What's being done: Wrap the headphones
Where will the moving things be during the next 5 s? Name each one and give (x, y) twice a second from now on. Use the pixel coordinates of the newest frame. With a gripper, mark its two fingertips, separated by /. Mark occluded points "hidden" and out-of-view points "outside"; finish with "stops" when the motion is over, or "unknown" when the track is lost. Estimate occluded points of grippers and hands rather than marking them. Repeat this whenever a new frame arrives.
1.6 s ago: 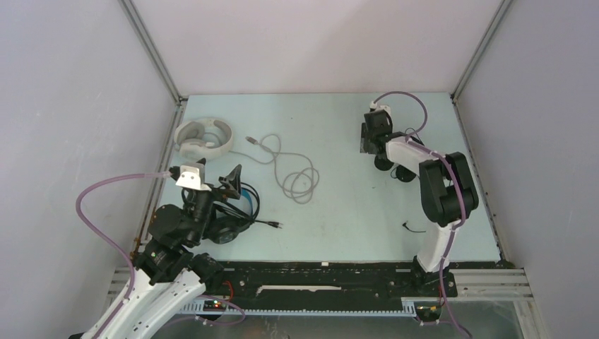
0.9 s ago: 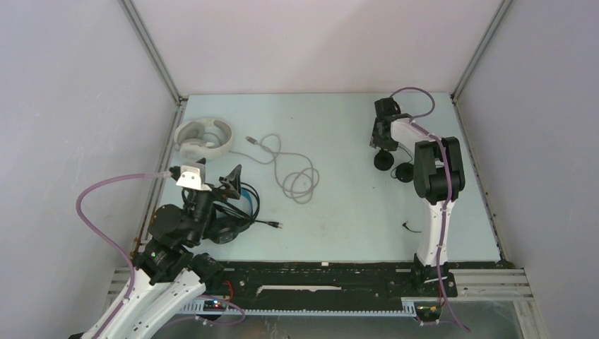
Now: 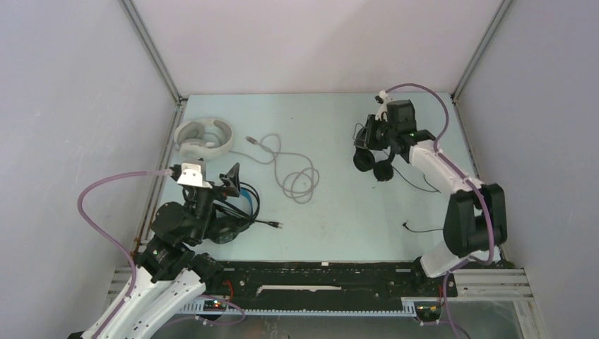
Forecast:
black wired headphones: (374, 156) (358, 169) (341, 181) (330, 186) (329, 181) (328, 176) (328, 173) (322, 168) (305, 162) (294, 161) (291, 162)
robot's left gripper: (206, 158)/(238, 162) (218, 158)/(249, 165) (246, 145)/(272, 153) (273, 141)/(293, 148) (295, 144)/(312, 153) (305, 147)/(319, 157) (314, 154)/(317, 157) (307, 148)/(307, 148) (274, 135)/(274, 135) (257, 140)/(257, 140) (256, 142)/(256, 142)
robot's right gripper: (356, 143)/(357, 143) (341, 145)/(342, 145) (324, 178)/(325, 178) (316, 201)/(317, 199) (314, 199)/(314, 197) (312, 197)/(313, 194) (312, 196)/(313, 194) (307, 200)/(313, 184) (318, 196)/(327, 176) (322, 192)/(333, 173) (320, 187)/(331, 168)

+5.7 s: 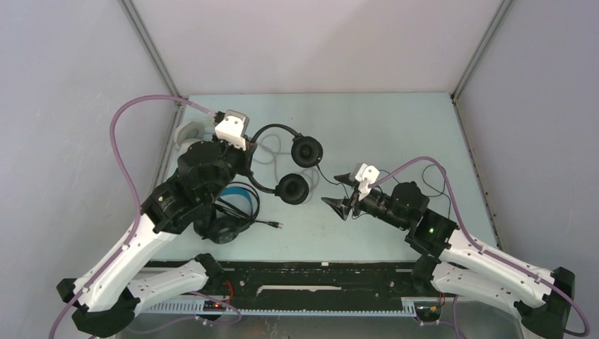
black wired headphones: (288, 164) (283, 161) (278, 157) (285, 163) (303, 182) (302, 214) (301, 225) (296, 215) (288, 188) (282, 167) (282, 167)
robot's left gripper: (256, 143)/(256, 143) (251, 142)/(251, 142) (248, 139)/(248, 139) (255, 137)/(255, 137) (291, 151)/(291, 151) (310, 185)/(310, 185) (301, 198)/(301, 198) (280, 184)/(280, 184) (258, 157)/(258, 157) (247, 146)/(247, 146) (246, 147)/(246, 147)
robot's right gripper: (322, 196)/(333, 178) (324, 199)/(329, 191) (327, 200)/(327, 200) (325, 202)/(325, 202) (314, 192)/(314, 192) (315, 183)/(315, 183) (325, 176)/(325, 176) (328, 171)/(328, 171) (330, 179)/(330, 179) (328, 192)/(336, 179) (331, 178)/(340, 163)

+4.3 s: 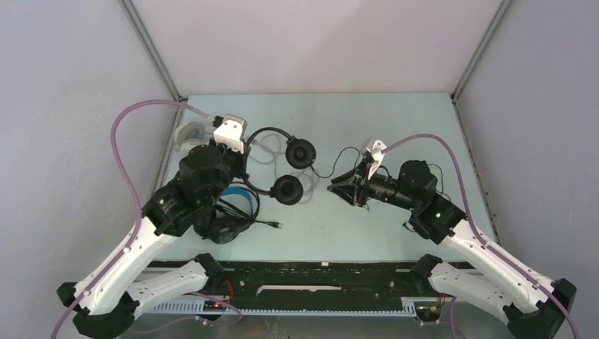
black wired headphones: (283, 167) (282, 167) (281, 167) (280, 165) (279, 158) (281, 148) (285, 150) (287, 153) (285, 159) stops
robot's left gripper: (249, 147)/(249, 147) (246, 146)/(246, 146) (247, 148)/(247, 148) (246, 148)/(246, 148) (247, 146)/(247, 146) (244, 128)/(244, 128) (255, 132)/(255, 132) (258, 135)/(258, 135) (256, 147)/(256, 147) stops
robot's right gripper: (327, 187)/(330, 182) (333, 186)/(342, 172) (324, 156)/(336, 143) (345, 165)/(351, 148) (361, 150)/(369, 145) (358, 169)/(371, 170) (335, 154)/(352, 146) (298, 141)/(315, 134) (297, 144)/(302, 138) (293, 166)/(302, 145) (292, 197)/(294, 168)

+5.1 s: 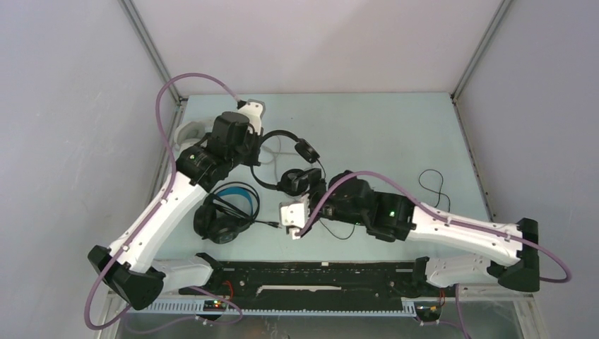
black wired headphones: (285, 163) (285, 162) (288, 156) (292, 158) (292, 159) (291, 159) (285, 156) (286, 155) (291, 153) (295, 154) (297, 176)
robot's left gripper: (259, 150)/(259, 150) (260, 148)/(260, 148) (261, 140)/(261, 140) (269, 139)/(269, 139) (272, 145)/(272, 145) (265, 144)/(265, 144) (257, 144)/(257, 144) (258, 142)/(258, 142) (265, 139)/(265, 139) (274, 137)/(274, 137) (288, 157)/(288, 157)
robot's right gripper: (290, 204)/(288, 176) (286, 192)/(285, 185) (287, 189)/(287, 181) (288, 189)/(289, 182) (288, 193)/(289, 186) (296, 205)/(297, 185) (320, 215)/(326, 189) (315, 209)/(323, 185) (310, 204)/(315, 185) (314, 198)/(314, 197) (309, 179)/(309, 179)

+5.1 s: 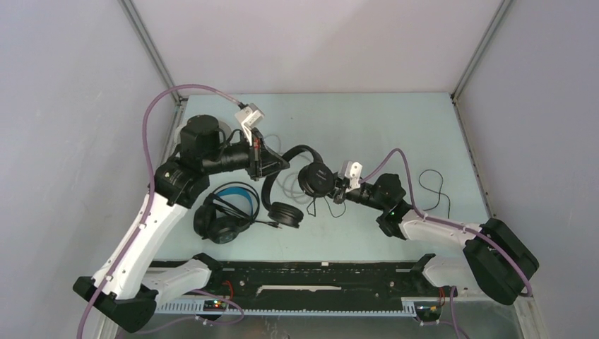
black wired headphones: (298, 185) (294, 210) (290, 213) (288, 206) (286, 193) (284, 185) (283, 173) (283, 159) (283, 146) (285, 148) (288, 150)
robot's left gripper: (290, 164)/(290, 164) (289, 188)/(289, 188) (279, 187)/(279, 187) (273, 181)/(273, 181) (265, 172)/(265, 172) (260, 166)/(260, 166) (253, 154)/(253, 154) (251, 144)/(251, 144) (251, 141)/(251, 141) (255, 143)/(255, 143) (257, 145)/(257, 145)
robot's right gripper: (308, 179)/(308, 179) (316, 173)/(316, 173) (318, 172)/(318, 172) (308, 183)/(308, 183) (300, 191)/(300, 191) (293, 190)/(293, 190) (284, 196)/(286, 195) (283, 192)/(285, 191) (288, 200)/(291, 195) (295, 205)/(300, 194) (297, 206)/(302, 191)

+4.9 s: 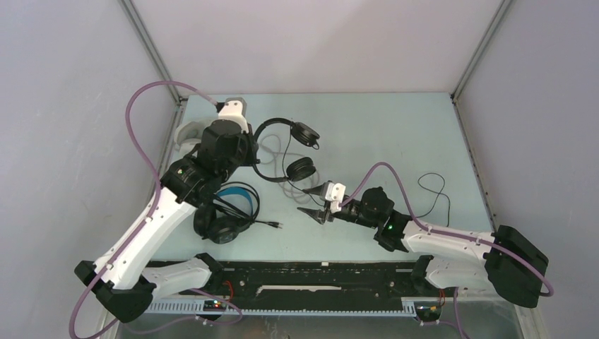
black wired headphones: (287, 150) (289, 153) (292, 157) (297, 175) (295, 187) (290, 190) (288, 189) (288, 184) (288, 180) (288, 177) (287, 175)
robot's left gripper: (257, 145)/(257, 145) (260, 147)/(260, 147) (265, 150)/(265, 150) (275, 160)/(275, 160) (279, 166)/(279, 166) (272, 171)/(272, 171) (269, 162)/(269, 162) (268, 154)/(268, 154) (266, 151)/(266, 151) (264, 153)/(264, 153) (260, 157)/(260, 157)
robot's right gripper: (297, 206)/(302, 191) (302, 202)/(307, 186) (308, 202)/(311, 194) (319, 187)/(319, 187) (321, 176)/(321, 176) (324, 169)/(324, 169) (318, 182)/(318, 182) (311, 180)/(311, 180) (305, 171)/(305, 171) (293, 170)/(293, 170) (287, 173)/(287, 173)

